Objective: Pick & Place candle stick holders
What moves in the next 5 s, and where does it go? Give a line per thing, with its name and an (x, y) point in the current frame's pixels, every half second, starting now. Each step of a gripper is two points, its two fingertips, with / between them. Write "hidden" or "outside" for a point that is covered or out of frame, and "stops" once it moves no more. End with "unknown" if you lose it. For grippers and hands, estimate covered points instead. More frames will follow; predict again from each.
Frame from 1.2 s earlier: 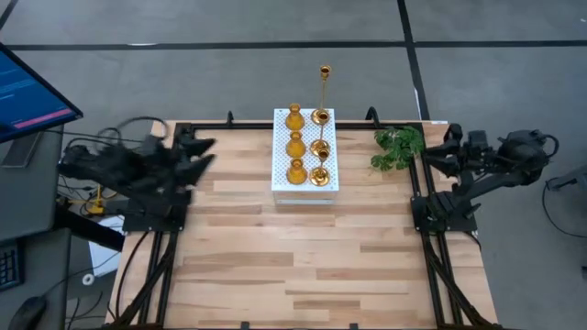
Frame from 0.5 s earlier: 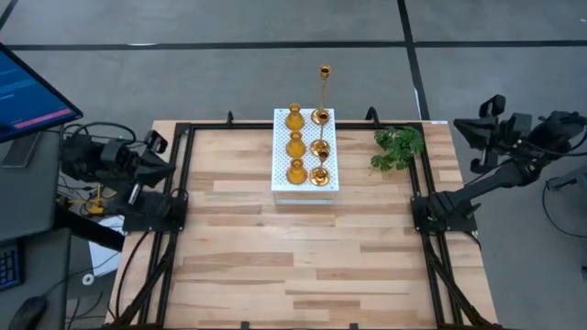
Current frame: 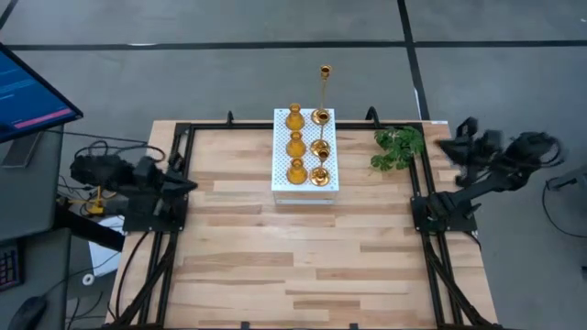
robot's left gripper: (198, 185)/(198, 185) (222, 203)/(222, 203) (231, 206)/(231, 206) (239, 213)/(239, 213) (196, 249)/(196, 249) (176, 249)/(175, 249) (188, 238)/(187, 238) (223, 204)/(223, 205) stops
robot's right gripper: (435, 140)/(435, 140) (390, 175)/(390, 175) (373, 191)/(373, 191) (371, 188)/(371, 188) (371, 187)/(371, 187) (371, 181)/(371, 181) stops

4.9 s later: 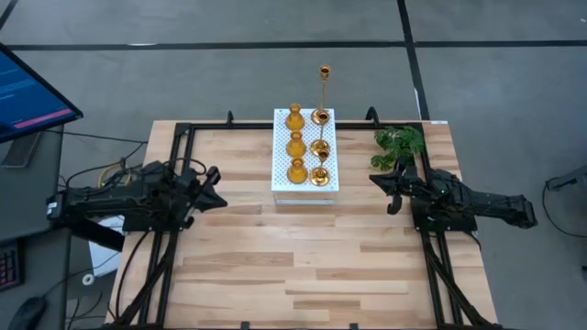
robot's left gripper: (227, 205)/(227, 205) (223, 182)/(223, 183) (232, 204)/(232, 205) (232, 212)/(232, 213) (232, 212)/(232, 212) (232, 212)/(232, 212) (232, 212)/(232, 212) (233, 209)/(233, 209) stops

